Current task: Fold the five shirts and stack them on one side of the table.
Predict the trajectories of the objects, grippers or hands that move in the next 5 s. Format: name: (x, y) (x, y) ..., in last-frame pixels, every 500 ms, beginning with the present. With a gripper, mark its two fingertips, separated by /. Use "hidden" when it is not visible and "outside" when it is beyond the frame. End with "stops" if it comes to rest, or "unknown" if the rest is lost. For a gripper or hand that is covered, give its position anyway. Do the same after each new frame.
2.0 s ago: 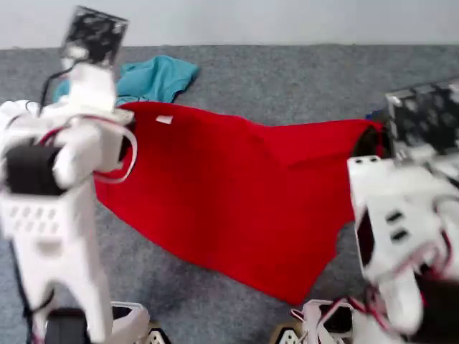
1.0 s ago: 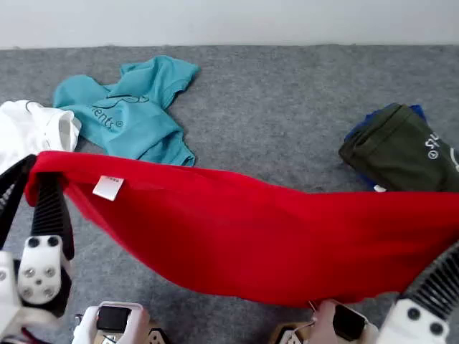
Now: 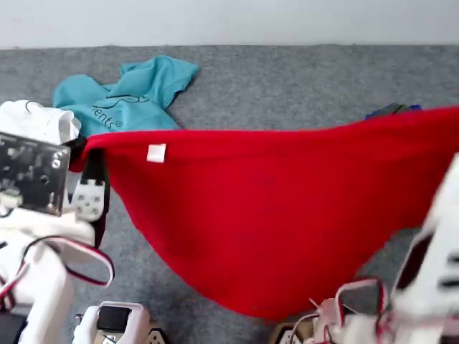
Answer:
red t-shirt: (269, 201) (233, 171) (207, 191) stops
left gripper: (84, 140)/(96, 150) (89, 109)/(100, 112) (108, 118)/(119, 121) (109, 124)/(120, 127) (111, 131)/(122, 133) stops
right gripper: (458, 125)/(458, 125) (398, 70)/(410, 70) (375, 83)/(403, 85) (317, 110)/(342, 108) (260, 137)/(282, 131) (247, 142)/(265, 137) (247, 141)/(260, 137) (251, 134)/(261, 131) (256, 120)/(266, 117) (256, 119)/(269, 116) (248, 134)/(266, 129)

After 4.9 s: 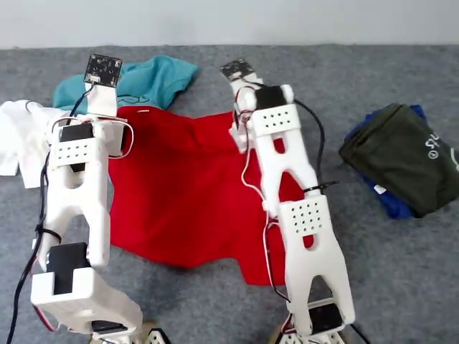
red t-shirt: (207, 191) (207, 191) (207, 191) (207, 191) (209, 191) (209, 191) (209, 191) (211, 188) (214, 181) (222, 162) (231, 153)
left gripper: (111, 133)/(122, 135) (112, 134)/(122, 136) (112, 135)/(123, 137) (116, 132)/(126, 134) (121, 128)/(132, 130) (123, 132)/(133, 134) (123, 132)/(133, 134) (128, 131)/(139, 134) (129, 125)/(140, 128) (112, 97)/(123, 101) (99, 74)/(111, 82)
right gripper: (248, 134)/(267, 129) (248, 134)/(262, 130) (250, 127)/(261, 124) (271, 101)/(284, 98) (283, 100)/(305, 96) (269, 134)/(288, 130) (270, 134)/(280, 131) (278, 110)/(288, 107) (292, 79)/(302, 77) (331, 30)/(343, 30) (359, 53)/(372, 55)

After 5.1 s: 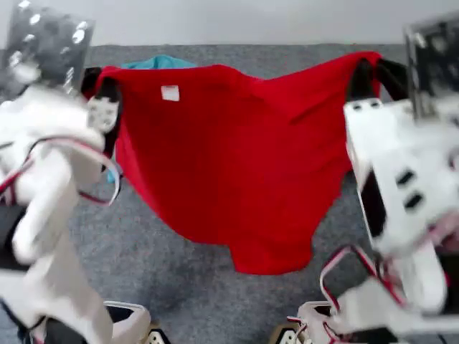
red t-shirt: (233, 151) (240, 178) (237, 193) (237, 187) (223, 164) (213, 146) (200, 138) (196, 147) (198, 170) (200, 180) (202, 190)
left gripper: (98, 70)/(109, 79) (65, 90)/(76, 105) (42, 110)/(54, 130) (78, 87)/(89, 100) (98, 64)/(109, 70) (104, 64)/(116, 68) (88, 62)/(100, 65) (83, 81)/(94, 83) (73, 129)/(84, 130) (81, 162)/(91, 164) (88, 195)/(98, 198)
right gripper: (364, 60)/(378, 62) (410, 115)/(429, 120) (437, 129)/(454, 143) (394, 89)/(409, 95) (339, 43)/(352, 44) (309, 12)/(321, 11) (289, 8)/(300, 7) (281, 43)/(292, 41) (286, 98)/(297, 95) (288, 163)/(299, 159) (290, 228)/(301, 222)

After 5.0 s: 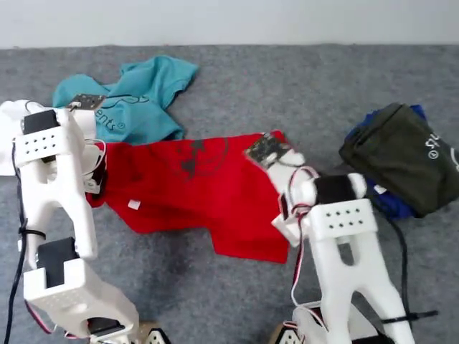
red t-shirt: (202, 190) (202, 190) (202, 190) (202, 190) (202, 190) (202, 190) (202, 190) (202, 190) (202, 190) (204, 190) (218, 183)
left gripper: (88, 195)/(98, 198) (88, 192)/(98, 194) (88, 191)/(98, 193) (88, 191)/(98, 193) (90, 195)/(100, 197) (90, 196)/(100, 199) (90, 199)/(100, 202) (93, 205)/(103, 208) stops
right gripper: (290, 228)/(301, 222) (281, 242)/(292, 236) (275, 250)/(284, 244) (275, 252)/(291, 240) (276, 250)/(296, 235) (275, 195)/(299, 182) (275, 166)/(301, 154) (280, 161)/(303, 152) (273, 166)/(284, 160) (277, 163)/(288, 158) (312, 154)/(323, 150)

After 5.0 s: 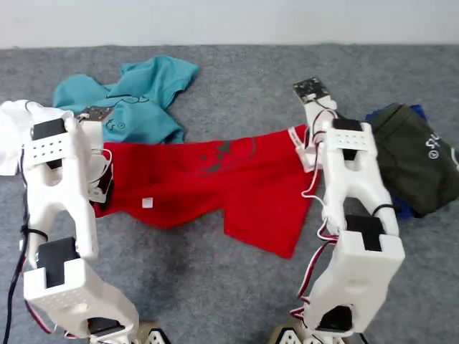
red t-shirt: (218, 183) (227, 182) (234, 182) (235, 184) (236, 186) (238, 186) (240, 187) (240, 187) (240, 188) (242, 196) (245, 206)
left gripper: (95, 205)/(105, 208) (101, 207)/(111, 209) (111, 201)/(136, 203) (111, 189)/(149, 188) (105, 187)/(145, 183) (101, 191)/(141, 185) (97, 195)/(138, 188) stops
right gripper: (312, 154)/(323, 150) (322, 154)/(333, 150) (329, 155)/(340, 152) (331, 159)/(342, 156) (323, 178)/(338, 173) (311, 205)/(330, 198) (298, 232)/(323, 222) (296, 245)/(315, 236) (296, 254)/(308, 249) (305, 269)/(316, 264) (306, 291)/(316, 286)

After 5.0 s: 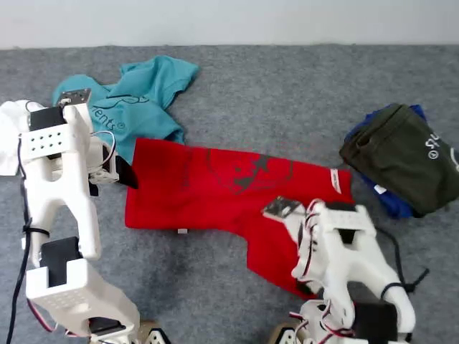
left gripper: (96, 196)/(137, 188) (96, 196)/(137, 188) (113, 179)/(151, 171) (126, 162)/(160, 155) (120, 149)/(152, 144) (127, 149)/(161, 146) (136, 153)/(174, 151) (169, 204)/(202, 218) (189, 236)/(219, 260) (187, 239)/(217, 263) (186, 240)/(217, 264)
right gripper: (306, 291)/(316, 286) (303, 292)/(321, 287) (311, 271)/(333, 266) (317, 254)/(343, 249) (317, 254)/(343, 249) (316, 269)/(343, 264) (314, 287)/(342, 282) (328, 242)/(356, 238) (342, 182)/(370, 179) (329, 176)/(355, 172) (321, 173)/(346, 168)

